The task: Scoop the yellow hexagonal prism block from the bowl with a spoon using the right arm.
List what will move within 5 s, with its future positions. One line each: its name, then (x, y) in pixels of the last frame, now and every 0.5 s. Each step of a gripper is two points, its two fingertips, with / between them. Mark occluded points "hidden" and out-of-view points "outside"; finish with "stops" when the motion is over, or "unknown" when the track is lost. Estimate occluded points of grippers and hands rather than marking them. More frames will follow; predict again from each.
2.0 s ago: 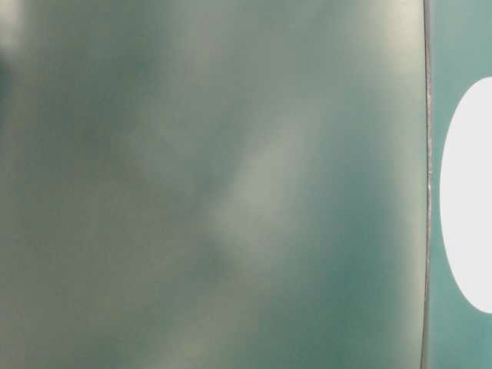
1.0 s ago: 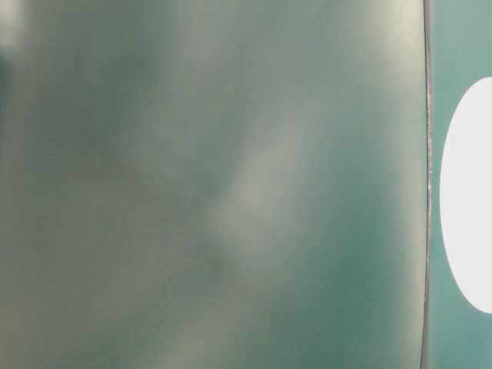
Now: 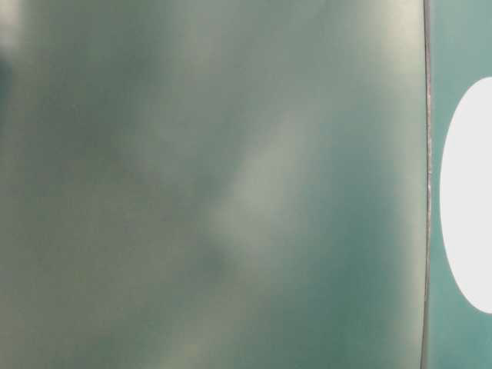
red plastic spoon: hidden hidden hidden hidden (348, 29) (309, 59) (348, 90) (386, 107) (418, 114) (444, 114) (460, 109)
robot's right gripper: outside outside outside outside outside (292, 10)/(298, 23) (324, 78)/(327, 89) (370, 107)/(372, 111) (383, 110)/(382, 108) (427, 106)/(421, 105) (450, 106)/(441, 102)

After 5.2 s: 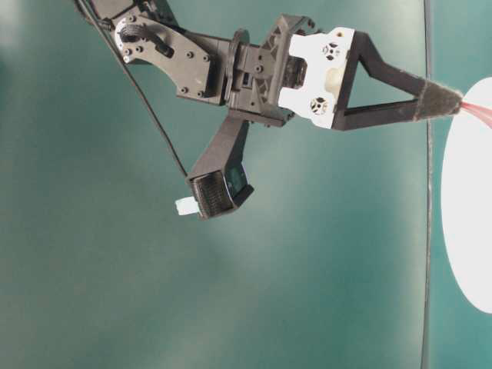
red plastic spoon: (465, 107) (476, 109) (473, 142) (473, 167) (474, 180) (479, 152) (482, 126) (478, 113) (445, 138) (399, 155) (330, 176)
yellow hexagonal block: hidden hidden hidden hidden hidden hidden hidden hidden (463, 217) (419, 228) (336, 240)
robot's right gripper: (459, 104)/(449, 101) outside/(480, 113) (477, 169)/(466, 158) (467, 202)/(456, 187) (463, 207)/(453, 192) (487, 190)/(474, 176) outside/(484, 141) outside/(480, 134) (436, 150)/(428, 142) (377, 155)/(375, 148) (310, 173)/(315, 165)

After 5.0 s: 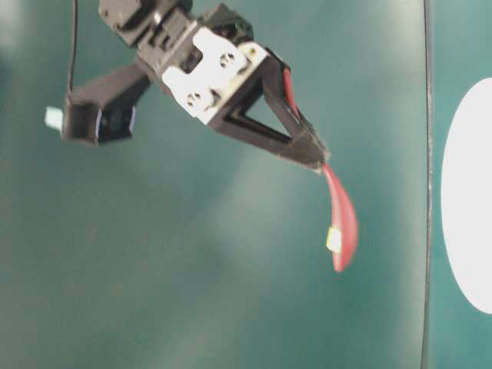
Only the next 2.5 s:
red plastic spoon: (330, 176) (293, 158) (299, 151) (300, 149) (297, 151) (293, 153)
yellow hexagonal block: (336, 240) (289, 210) (297, 204) (299, 202) (295, 204) (291, 206)
robot's right gripper: (309, 173)/(315, 165) (268, 143)/(278, 138) (270, 140)/(279, 136) (283, 130)/(290, 128) (328, 93)/(331, 95) (271, 136)/(277, 134)

